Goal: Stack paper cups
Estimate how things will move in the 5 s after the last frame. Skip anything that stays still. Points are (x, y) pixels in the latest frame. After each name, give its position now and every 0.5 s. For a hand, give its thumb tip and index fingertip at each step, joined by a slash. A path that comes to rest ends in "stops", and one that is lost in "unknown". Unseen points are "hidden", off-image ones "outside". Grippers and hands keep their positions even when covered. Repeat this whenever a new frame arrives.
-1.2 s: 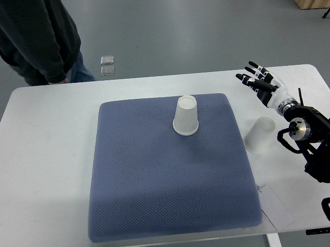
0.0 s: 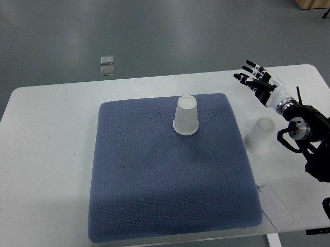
white paper cup: (259, 135) (259, 135) (259, 135) (259, 135) (259, 135) (259, 135) (259, 136) (235, 101) (206, 71) (192, 90) (186, 93)
five-fingered robot hand: (242, 81)/(235, 75) (249, 79)/(240, 62) (256, 91)/(243, 60) (273, 123)/(245, 97) (280, 134)/(252, 111) (270, 138)/(246, 121) (264, 139)/(250, 129) (241, 104)/(225, 94) (214, 75)/(196, 64) (199, 92)/(181, 84) (194, 96)/(175, 87)

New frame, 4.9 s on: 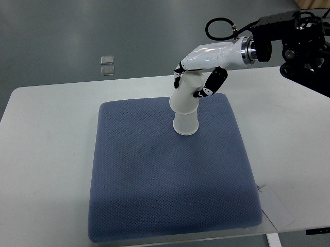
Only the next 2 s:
white paper cup: (187, 93) (186, 94) (185, 97) (184, 107) (184, 114)
five-fingered robot hand: (194, 95)/(176, 87) (193, 98)/(172, 87) (195, 96)/(174, 81) (211, 77)/(195, 49) (221, 66)/(208, 30)

